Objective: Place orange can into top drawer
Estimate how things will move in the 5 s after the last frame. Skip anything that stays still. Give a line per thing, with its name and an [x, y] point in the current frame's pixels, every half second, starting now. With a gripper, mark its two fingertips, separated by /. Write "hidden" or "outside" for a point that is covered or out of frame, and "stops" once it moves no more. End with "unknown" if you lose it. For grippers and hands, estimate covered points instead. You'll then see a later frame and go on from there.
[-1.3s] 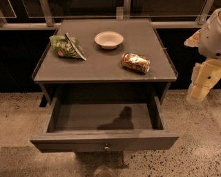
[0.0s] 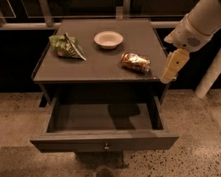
orange can: [136, 63] [136, 63] [136, 63] [136, 63] [136, 63] [136, 63] [135, 62] [134, 59] [134, 58] stops
robot gripper: [165, 81]/[165, 40] [157, 80]/[158, 42] [150, 78]/[150, 44] [150, 78]/[154, 45] [148, 73]/[155, 43] [146, 68]/[153, 41] [143, 68]/[151, 43] [140, 68]/[148, 47] [139, 66]/[146, 50] [139, 64]/[144, 53] [139, 64]/[144, 53]

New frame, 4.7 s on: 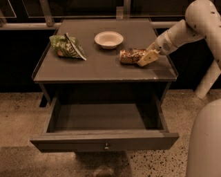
orange can: [134, 56] [135, 57] [139, 64] [141, 71] [140, 75] [142, 76] [141, 86] [138, 102] [136, 111] [135, 113] [135, 114]
robot gripper: [139, 64]/[144, 53] [141, 65]/[146, 54] [146, 73]/[150, 60] [148, 80]/[153, 67] [147, 84]/[152, 70] [150, 86]/[154, 72] [148, 96]/[153, 83] [145, 112]/[150, 100] [142, 120]/[147, 110] [141, 122]/[146, 112] [140, 123]/[145, 113]

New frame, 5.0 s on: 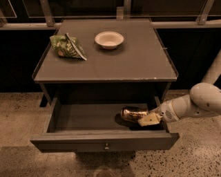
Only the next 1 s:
orange can: [135, 114] [134, 117] [135, 119]

